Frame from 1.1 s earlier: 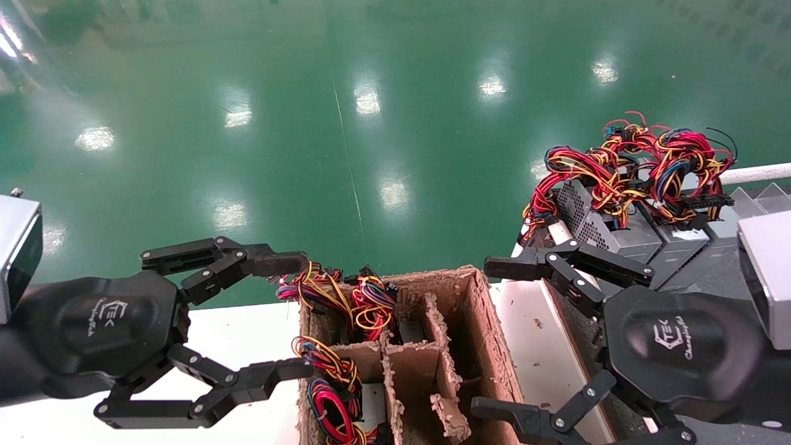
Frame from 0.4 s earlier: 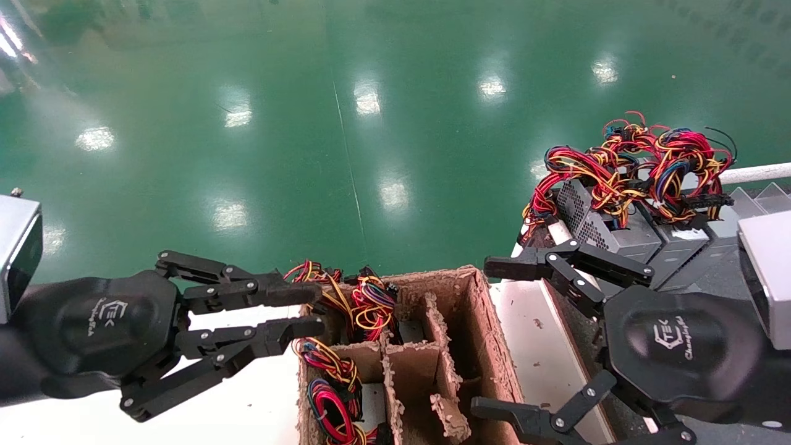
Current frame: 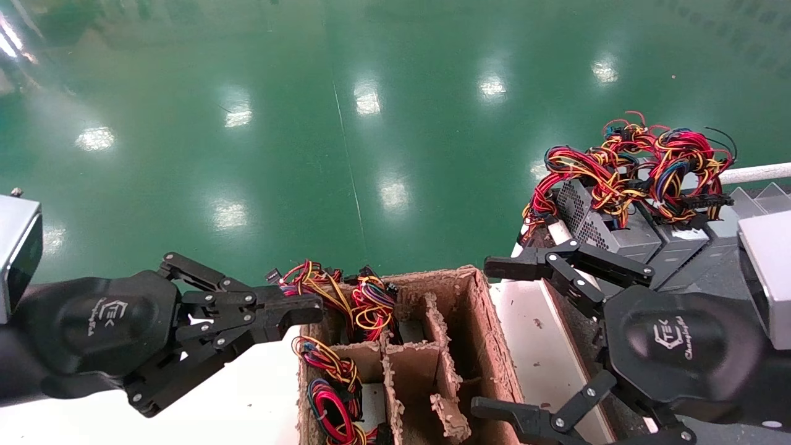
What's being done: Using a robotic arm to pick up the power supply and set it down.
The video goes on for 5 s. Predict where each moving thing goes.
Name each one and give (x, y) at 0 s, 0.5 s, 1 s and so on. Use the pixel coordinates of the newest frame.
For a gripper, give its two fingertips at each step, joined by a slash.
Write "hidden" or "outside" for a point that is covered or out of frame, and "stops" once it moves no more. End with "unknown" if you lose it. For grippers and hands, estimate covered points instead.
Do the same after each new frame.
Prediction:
grey power supply with bundled cables: (344, 423) (344, 423) (344, 423) (344, 423) (344, 423) (342, 423) (339, 424) (337, 420) (346, 403) (376, 369) (444, 331)
robot's left gripper: (323, 316)/(323, 301) (324, 312)/(323, 304) (322, 327)/(321, 291) (312, 358)/(312, 268) (299, 379)/(301, 255) stops
robot's right gripper: (477, 405)/(484, 293) (477, 404)/(484, 293) (462, 403)/(473, 308) outside/(423, 369) outside/(370, 414) outside/(347, 433) outside/(337, 437) (331, 440)/(334, 433) (336, 399)/(338, 395) (367, 321)/(369, 317) (452, 235)/(454, 231)

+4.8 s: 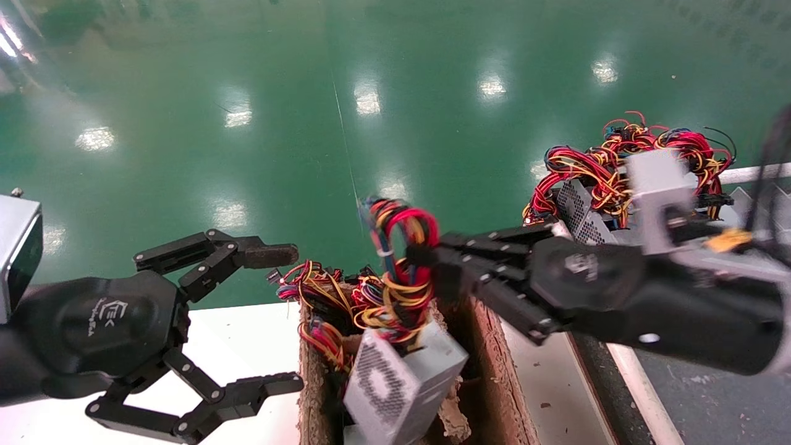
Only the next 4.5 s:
grey power supply with bundled cables: (402, 344) (506, 312) (611, 280) (689, 258) (662, 268) (639, 263) stops
robot's right gripper: (409, 269)/(410, 265) (541, 190)/(543, 186) (681, 171)/(684, 168) (730, 197)/(732, 194) (691, 212)/(694, 210) (676, 208)/(683, 201) (633, 227)/(651, 201) (582, 267)/(606, 215) (537, 313)/(556, 238) (503, 358)/(515, 265)

